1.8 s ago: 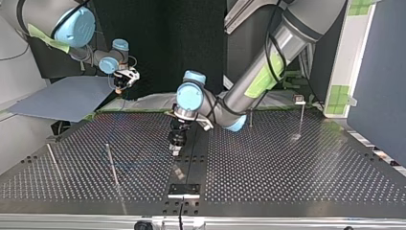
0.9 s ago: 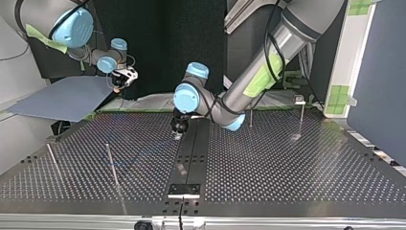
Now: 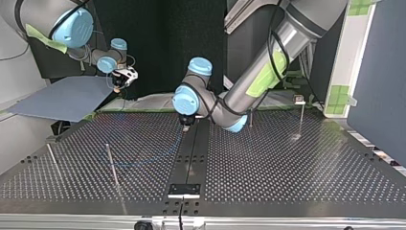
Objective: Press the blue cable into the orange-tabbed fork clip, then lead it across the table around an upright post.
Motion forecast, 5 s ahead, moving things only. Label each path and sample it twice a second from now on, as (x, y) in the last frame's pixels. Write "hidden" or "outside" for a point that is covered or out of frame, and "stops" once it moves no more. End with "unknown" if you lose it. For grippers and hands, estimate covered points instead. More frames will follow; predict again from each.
blue cable: (133, 150) (133, 149) (133, 147) (133, 146) (131, 146) (128, 145) (126, 145) (124, 146) (124, 147) (126, 147) (128, 147)
robot's left gripper: (185, 127) (192, 122) (188, 115) (176, 106) (162, 120) (138, 127) (124, 126) (107, 144) (108, 152) (129, 149) (144, 148)

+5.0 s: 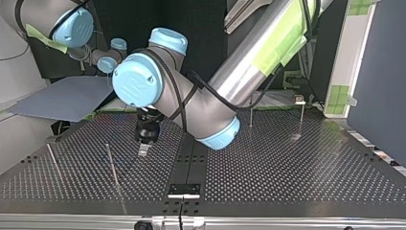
robot's left gripper: (144, 148) (141, 149) (128, 148) (127, 147) (118, 144) (115, 140) (125, 129) (127, 130) (136, 130) (144, 134) (142, 133)

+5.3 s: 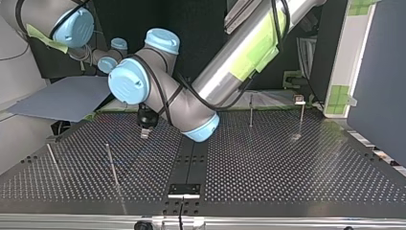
blue cable: (127, 145) (129, 145) (131, 145) (132, 143) (135, 141) (138, 139) stops
robot's left gripper: (146, 131) (165, 140) (174, 149) (158, 138) (135, 97) (131, 108) (123, 122) (117, 132) (111, 122) (115, 135) (115, 141)

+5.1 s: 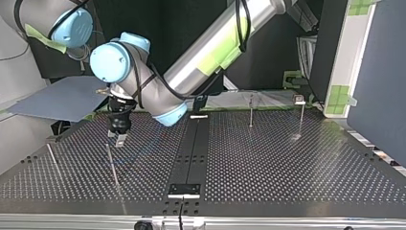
blue cable: (138, 139) (136, 140) (134, 142) (134, 145) (134, 147) (136, 146) (139, 145) (141, 144) (144, 141) (146, 139) (148, 138)
robot's left gripper: (115, 141) (132, 141) (142, 148) (153, 150) (159, 148) (166, 134) (174, 129) (188, 129) (201, 124) (212, 116) (219, 106)

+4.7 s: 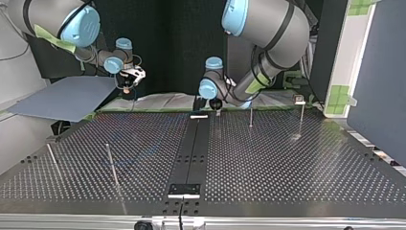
blue cable: (147, 139) (148, 137) (148, 137) (149, 137) (151, 135) (154, 133) (159, 133) (161, 133) (163, 133) (166, 133) (167, 134)
robot's left gripper: (217, 112) (221, 104) (222, 105) (226, 103) (228, 99) (222, 92) (236, 89) (243, 91) (252, 90) (256, 89) (264, 92)

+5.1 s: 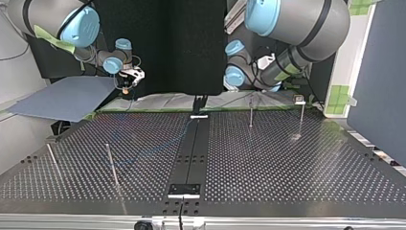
robot's left gripper: (265, 92) (269, 95) (268, 98) (280, 101) (277, 102) (279, 109) (279, 116) (283, 117) (281, 118) (286, 118) (293, 119)
robot's right gripper: (128, 89) (128, 89) (127, 90) (127, 90) (127, 90) (125, 90) (124, 90) (120, 89) (111, 90) (107, 91) (106, 91)

